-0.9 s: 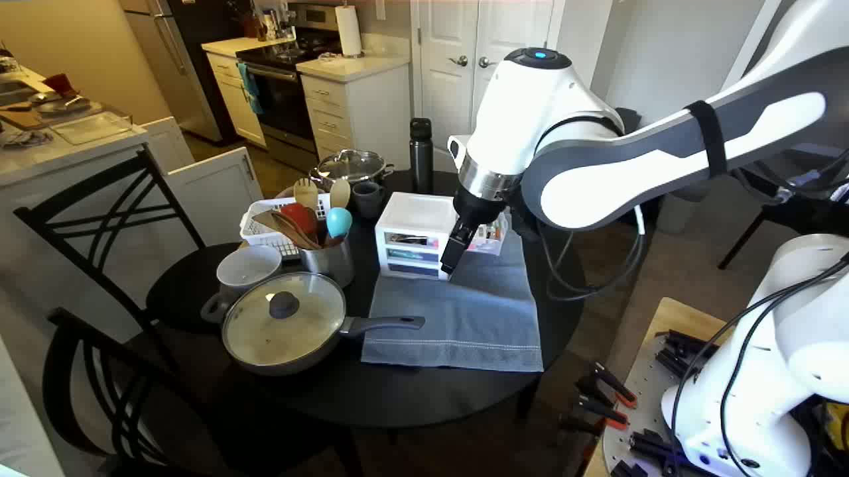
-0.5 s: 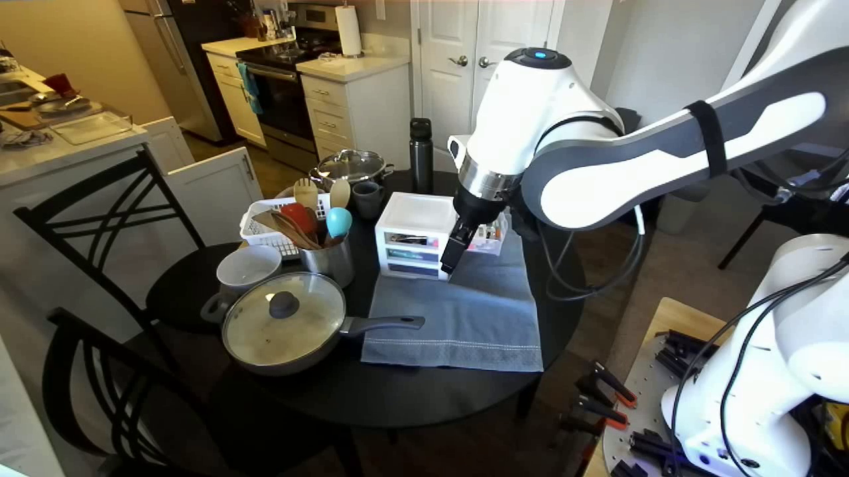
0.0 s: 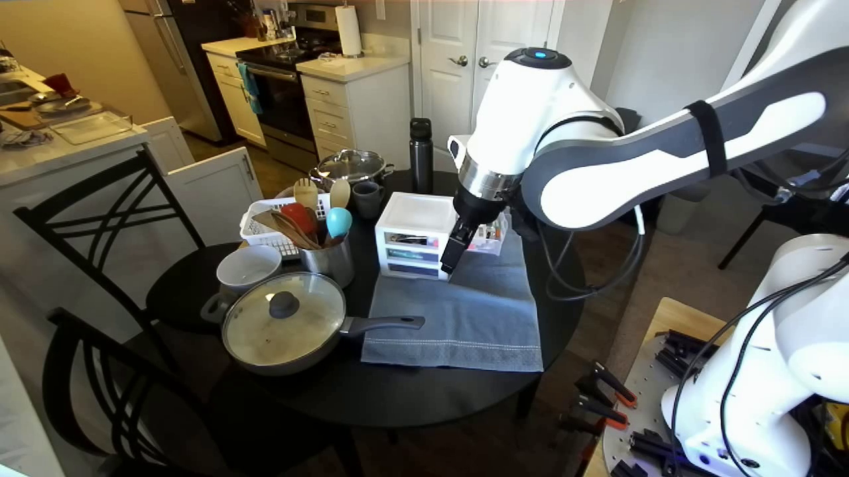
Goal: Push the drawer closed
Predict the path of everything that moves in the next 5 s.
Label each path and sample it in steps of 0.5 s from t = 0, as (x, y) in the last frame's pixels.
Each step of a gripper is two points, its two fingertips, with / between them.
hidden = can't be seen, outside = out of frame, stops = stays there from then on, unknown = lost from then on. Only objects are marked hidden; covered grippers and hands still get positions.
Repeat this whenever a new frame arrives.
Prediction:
clear plastic drawer with packets: (474, 229) (474, 229) (474, 229) (474, 229) (474, 229) (474, 229) (474, 229) (474, 229) (472, 229) (461, 228) (444, 226)
gripper: (464, 239)/(447, 269) (466, 216)/(445, 241) (487, 182)/(457, 192) (518, 178)/(485, 177) (549, 197)/(521, 192) (545, 210)/(534, 208) (542, 220)/(541, 220) (524, 222)/(524, 222) (518, 223)/(518, 223) (499, 226)/(499, 226) (483, 221)/(482, 221)

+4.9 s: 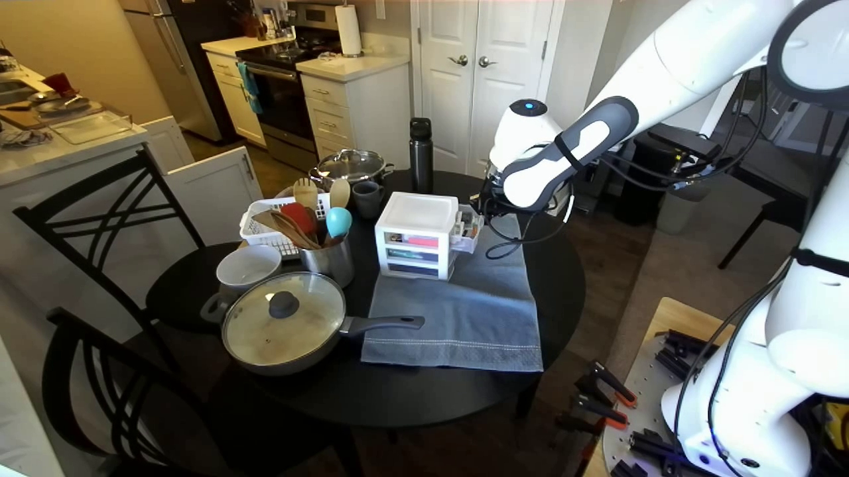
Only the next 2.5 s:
clear plastic drawer with packets: (448, 227) (433, 225) (421, 224) stops
gripper: (487, 222)/(487, 222) (473, 222)/(473, 222) (462, 223)/(462, 223) (462, 222)/(461, 222) (468, 210)/(468, 210) (485, 201)/(485, 201)

